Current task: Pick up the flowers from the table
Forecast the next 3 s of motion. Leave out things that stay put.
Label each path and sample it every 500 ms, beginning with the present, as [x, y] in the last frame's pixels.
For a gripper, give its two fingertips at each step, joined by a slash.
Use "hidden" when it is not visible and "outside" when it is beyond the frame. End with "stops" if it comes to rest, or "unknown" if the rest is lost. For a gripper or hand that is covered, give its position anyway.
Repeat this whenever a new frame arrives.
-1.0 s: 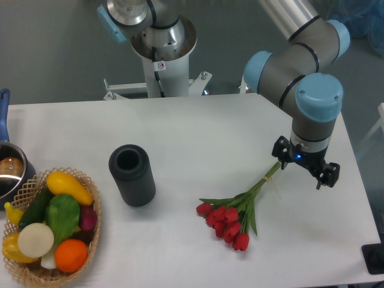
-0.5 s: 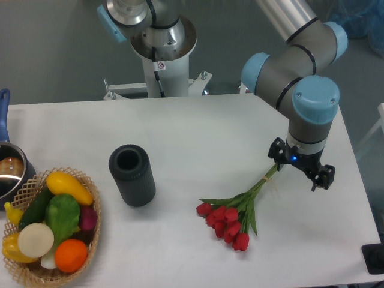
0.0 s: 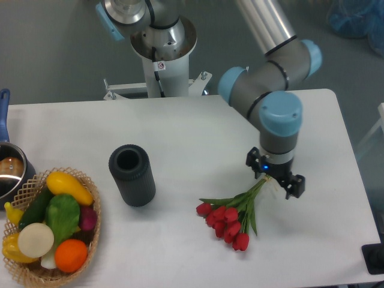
bunch of red tulips: [239, 208] [239, 208] [239, 208] [241, 206] [247, 202] [252, 199] [264, 202]
gripper: [289, 197]/[260, 178] [262, 200]/[236, 181] [242, 214]/[217, 195] [245, 218]/[219, 199] [246, 204]/[241, 201] [250, 201]/[248, 200] [265, 201]/[263, 200]

